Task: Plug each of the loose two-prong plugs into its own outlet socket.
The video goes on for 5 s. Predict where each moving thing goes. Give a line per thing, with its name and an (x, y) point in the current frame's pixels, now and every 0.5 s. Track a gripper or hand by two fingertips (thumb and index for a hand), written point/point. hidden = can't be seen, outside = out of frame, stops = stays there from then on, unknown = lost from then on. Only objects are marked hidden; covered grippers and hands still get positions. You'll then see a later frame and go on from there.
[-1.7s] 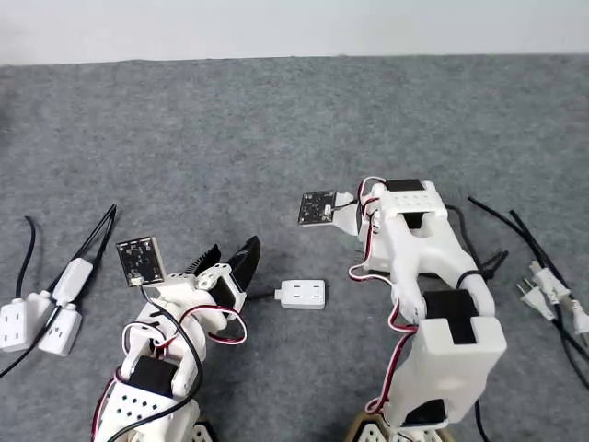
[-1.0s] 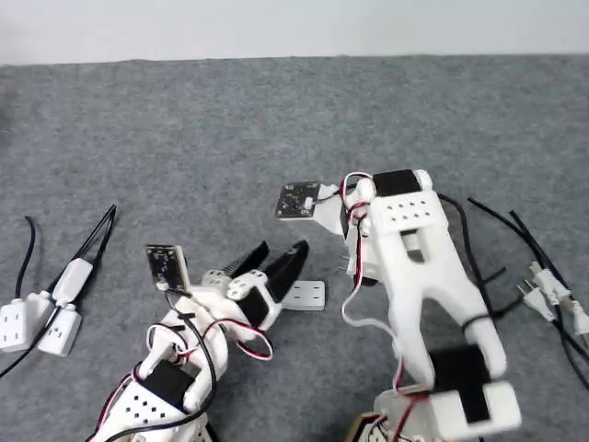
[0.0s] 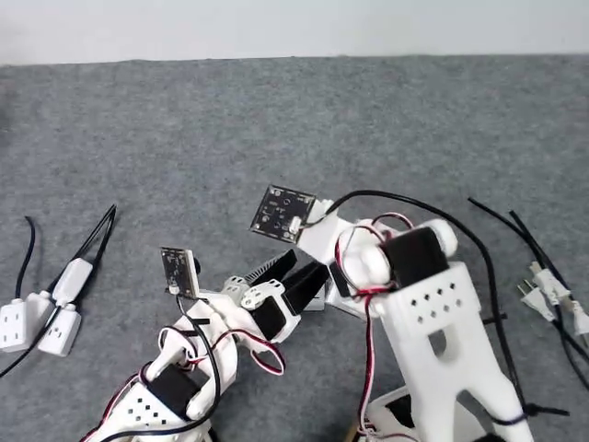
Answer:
white right-angle plug with black cord: hidden hidden hidden hidden hidden hidden hidden hidden (364, 291) (364, 288) (354, 253)
left gripper: (294, 250)/(330, 259) (293, 250)/(330, 258) (292, 250)/(329, 258) (292, 250)/(329, 258) (292, 250)/(329, 258) (291, 249)/(330, 257) (290, 247)/(328, 257) (289, 245)/(325, 256) (287, 242)/(322, 256) (276, 239)/(306, 249) (173, 235)/(209, 215)
right gripper: (336, 296)/(345, 279) (343, 300)/(353, 282) (349, 302)/(360, 284) (347, 305)/(358, 288) (349, 303)/(360, 285) (358, 297)/(369, 279) (359, 295)/(370, 278) (353, 296)/(364, 278) (348, 296)/(359, 279) (350, 296)/(361, 278) (348, 266)/(354, 249)

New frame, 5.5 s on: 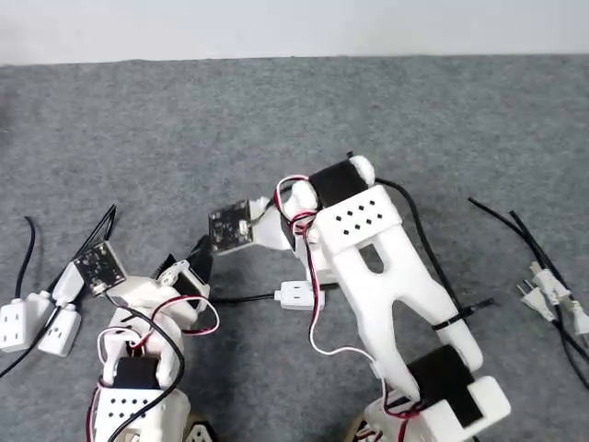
white outlet socket with black cord: (300, 295) (300, 295) (300, 295) (301, 296) (302, 295) (306, 293) (306, 294) (305, 294) (311, 290) (309, 224) (318, 163)
white right-angle plug with black cord: (320, 272) (317, 280) hidden hidden hidden hidden hidden (321, 290) (330, 282) (335, 216) (346, 163)
left gripper: (171, 254)/(207, 236) (176, 254)/(212, 236) (178, 254)/(214, 237) (178, 254)/(214, 237) (178, 254)/(214, 237) (178, 254)/(214, 237) (124, 259)/(163, 231) (53, 293)/(87, 270) (56, 295)/(91, 273) (58, 298)/(96, 277) (59, 299)/(98, 278)
right gripper: (319, 284)/(315, 265) (317, 292)/(312, 274) (317, 297)/(312, 278) (318, 299)/(313, 281) (319, 299)/(314, 280) (321, 298)/(318, 276) (319, 308)/(317, 281) (316, 307)/(310, 282) (321, 301)/(316, 278) (321, 234)/(320, 212) (329, 175)/(333, 153)

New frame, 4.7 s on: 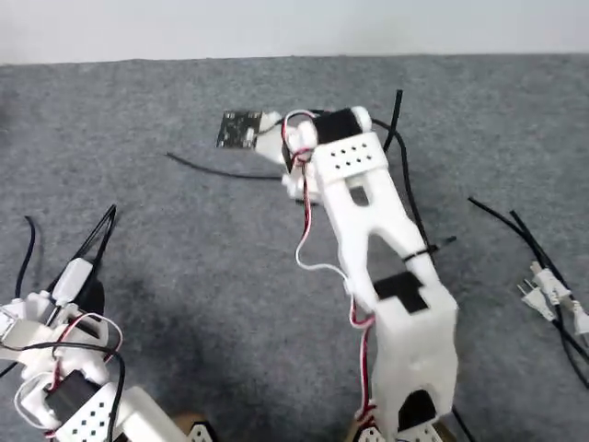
white outlet socket with black cord: (306, 180) (325, 151) (340, 128) (335, 130) (331, 136) (330, 145) stops
white right-angle plug with black cord: (336, 175) (352, 156) (363, 139) (354, 134) hidden (346, 165) stops
left gripper: (59, 299)/(98, 278) (59, 299)/(98, 279) (59, 299)/(99, 279) (60, 300)/(100, 281) (59, 299)/(98, 278) (54, 294)/(91, 273) (49, 291)/(90, 280) (55, 285)/(105, 294) (59, 280)/(115, 305) (53, 278)/(95, 301) (52, 275)/(80, 292)
right gripper: (320, 192)/(321, 169) (335, 163)/(340, 142) (346, 141)/(356, 117) (343, 143)/(359, 110) (341, 157)/(355, 122) (345, 180)/(363, 143) (366, 205)/(395, 166) (371, 253)/(404, 228) (366, 282)/(402, 263) (361, 285)/(398, 263) (355, 288)/(390, 263)
human hand: outside outside (376, 437)/(379, 416) (340, 436)/(332, 412) outside outside outside outside outside outside outside

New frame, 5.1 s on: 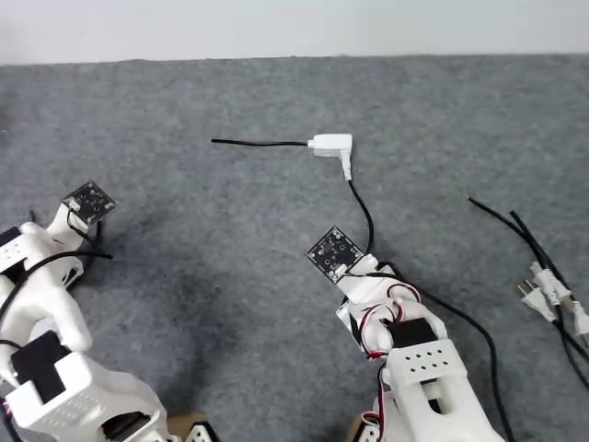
white outlet socket with black cord: (66, 281) (66, 281) (109, 258) (235, 274) (273, 305) (278, 318) (278, 316) (279, 313) (281, 304) (279, 286) (287, 292)
left gripper: (52, 274)/(77, 290) (53, 274)/(79, 290) (99, 246)/(121, 268) (236, 260)/(236, 289) (278, 290)/(270, 320) (284, 304)/(274, 332) (284, 303)/(275, 332) (284, 299)/(277, 329) (285, 289)/(279, 320) (282, 271)/(278, 301) (291, 277)/(287, 308)
right gripper: (353, 288)/(388, 263) (353, 288)/(388, 263) (359, 286)/(396, 262) (396, 269)/(435, 247) (419, 260)/(460, 239) stops

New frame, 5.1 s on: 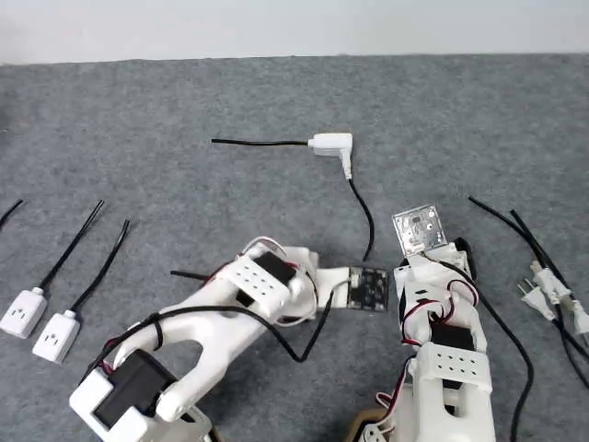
white outlet socket with black cord: (290, 295) (290, 304) (294, 298) (297, 297) (299, 297) (302, 300) (309, 302) stops
left gripper: (294, 280)/(289, 310) (294, 289)/(288, 320) (297, 284)/(293, 314) (300, 282)/(297, 313) (302, 281)/(301, 314) (297, 273)/(307, 313) (277, 246)/(306, 281) (212, 210)/(269, 220) (161, 226)/(215, 220) (180, 245)/(231, 243) (182, 246)/(233, 245)
right gripper: (419, 260)/(460, 239) (419, 260)/(460, 239) (419, 260)/(460, 239) (419, 260)/(460, 239) (419, 260)/(460, 239) (424, 258)/(470, 243) (433, 252)/(486, 251) (427, 247)/(478, 242) (442, 252)/(494, 248) (496, 258)/(551, 247) (513, 269)/(561, 260)

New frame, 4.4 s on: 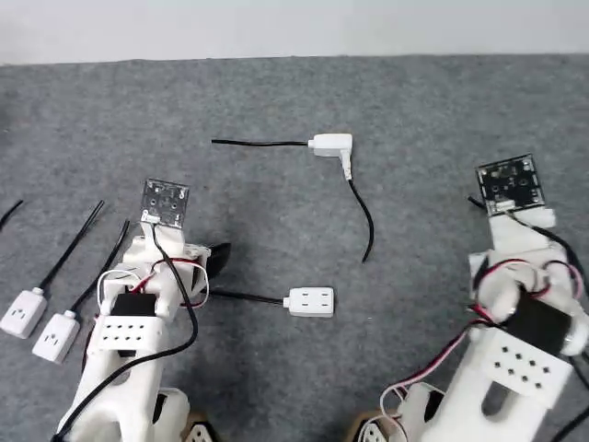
white two-prong plug with black cord: hidden hidden hidden hidden (543, 289) (533, 294) (520, 294) (519, 295) (521, 296) (520, 292) (518, 285)
left gripper: (179, 245)/(230, 243) (182, 246)/(233, 244) (184, 246)/(235, 246) (186, 247)/(237, 247) (186, 247)/(237, 248) (188, 248)/(239, 250) (190, 248)/(241, 252) stops
right gripper: (492, 256)/(549, 244) (510, 267)/(559, 257) (527, 277)/(569, 270) (545, 288)/(580, 284) (537, 286)/(571, 284) (523, 283)/(557, 282) (507, 274)/(540, 274) (517, 274)/(548, 274) (521, 277)/(552, 279) (512, 282)/(537, 280) (506, 282)/(527, 276)

